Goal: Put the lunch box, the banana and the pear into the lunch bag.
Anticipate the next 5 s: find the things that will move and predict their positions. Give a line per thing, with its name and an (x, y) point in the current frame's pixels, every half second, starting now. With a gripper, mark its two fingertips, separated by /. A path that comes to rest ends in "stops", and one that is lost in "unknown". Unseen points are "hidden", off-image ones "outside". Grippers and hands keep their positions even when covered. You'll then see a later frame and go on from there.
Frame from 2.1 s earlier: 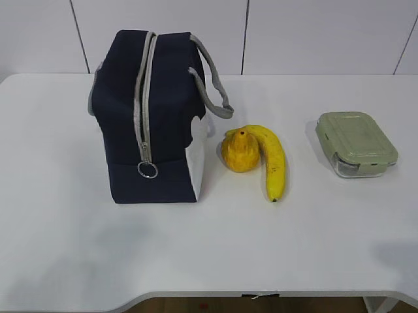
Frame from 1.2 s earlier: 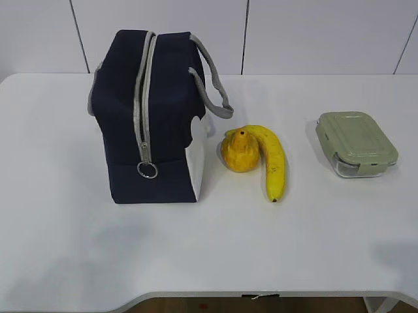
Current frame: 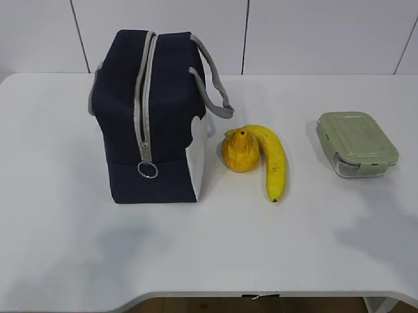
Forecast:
robot's right gripper: outside outside outside outside (407, 118)/outside (405, 111)/outside (405, 108)/outside (406, 118)/outside (396, 117)/(415, 127) (392, 117)/(411, 129) (391, 110)/(415, 123)

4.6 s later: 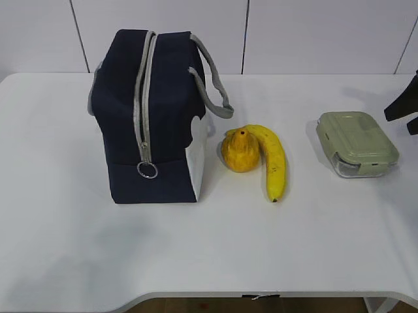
clear lunch box with green lid: (357, 143) (357, 143) (357, 143) (356, 143) (355, 143) (352, 143) (350, 142) (347, 141) (345, 140) stops
robot's right gripper: (392, 117)/(412, 129) (391, 110)/(415, 122) (385, 127)/(407, 138) (373, 124)/(392, 136) (368, 134)/(385, 145) (362, 129)/(377, 141) (358, 131)/(372, 143) (358, 130)/(370, 141) stops

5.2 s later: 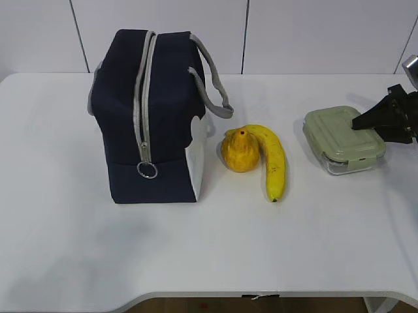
clear lunch box with green lid: (344, 139) (343, 138) (342, 137) (338, 137) (333, 136) (330, 135) (332, 120) (337, 89) (323, 51) (294, 19) (259, 3)
robot's right gripper: (358, 129)/(368, 139) (358, 126)/(367, 137) (357, 125)/(367, 137) (357, 124)/(366, 136) (355, 123)/(365, 136) (336, 124)/(347, 136) (345, 106)/(356, 118) (352, 71)/(363, 85) (337, 35)/(347, 52) outside/(325, 13) outside

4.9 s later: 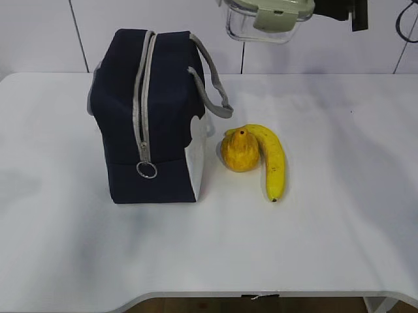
navy lunch bag: (150, 117) (150, 117) (150, 117) (150, 114) (150, 111) (150, 113) (146, 114) (131, 112) (130, 115) (127, 113) (121, 120)
clear lunch box with green lid: (266, 4) (238, 0) (222, 0) (216, 0) (206, 2) (183, 14) (179, 47) (184, 77) (181, 87) (156, 89) (145, 104)
robot's left gripper: outside (47, 110)/(62, 100) (98, 75)/(111, 66) (112, 79)/(124, 72) (104, 78)/(122, 70) (118, 84)/(120, 84) (117, 82)/(117, 82) (106, 63)/(107, 62) (128, 78)/(129, 77) stops
robot's right gripper: outside/(285, 2) outside outside outside outside outside/(206, 7) (194, 36)/(205, 56) (197, 58)/(209, 76) (194, 73)/(205, 90) (165, 67)/(177, 85) (149, 73)/(163, 89)

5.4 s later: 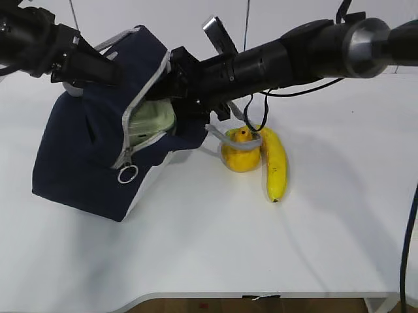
navy lunch bag: (116, 126) (120, 130) (123, 132) (124, 131) (124, 131) (125, 130) (126, 130) (123, 128) (119, 129) stops
clear lunch box with green lid: (138, 115) (142, 127) (144, 132) (144, 132) (141, 132) (139, 133) (138, 133) (134, 132) (133, 131) stops
robot's left gripper: (125, 79)/(125, 79) (140, 99)/(140, 98) (143, 105)/(144, 104) (144, 103)/(145, 103) (144, 102)/(144, 102) (145, 99)/(146, 99) (148, 97)/(148, 97) (136, 93)/(136, 92) (130, 93)/(131, 92) (129, 99)/(129, 98) (126, 106)/(127, 106)
robot's right gripper: (148, 95)/(162, 108) (152, 114)/(166, 125) (157, 127)/(171, 136) (157, 127)/(172, 137) (153, 125)/(173, 138) (162, 115)/(181, 129) (184, 88)/(207, 96) (222, 67)/(248, 71) (254, 86)/(284, 90) (284, 91)/(315, 88) (281, 120)/(310, 116)

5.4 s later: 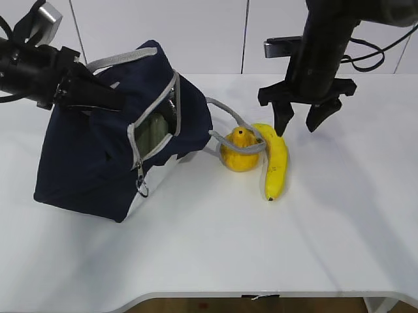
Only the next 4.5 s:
navy lunch bag: (118, 132) (118, 132) (118, 132) (118, 132) (118, 132) (118, 132) (120, 130) (122, 128) stops
yellow banana: (272, 154) (272, 154) (272, 154) (276, 149) (284, 138) (274, 122) (243, 100) (227, 97) (219, 106) (210, 101)
robot's left gripper: (126, 107)/(126, 106) (126, 107)/(126, 107) (126, 107)/(126, 107) (126, 107)/(126, 107) (126, 107)/(126, 107) (125, 107)/(126, 107) (126, 102)/(127, 102) (130, 89)/(131, 89) (132, 84)/(132, 83) (132, 84)/(132, 83)
robot's right gripper: (279, 131)/(308, 127) (266, 139)/(293, 136) (265, 150)/(292, 146) (268, 155)/(288, 152) (276, 150)/(289, 147) (285, 114)/(299, 111) (241, 93)/(255, 94) (219, 93)/(232, 96) (211, 111)/(224, 115) (200, 98)/(213, 104)

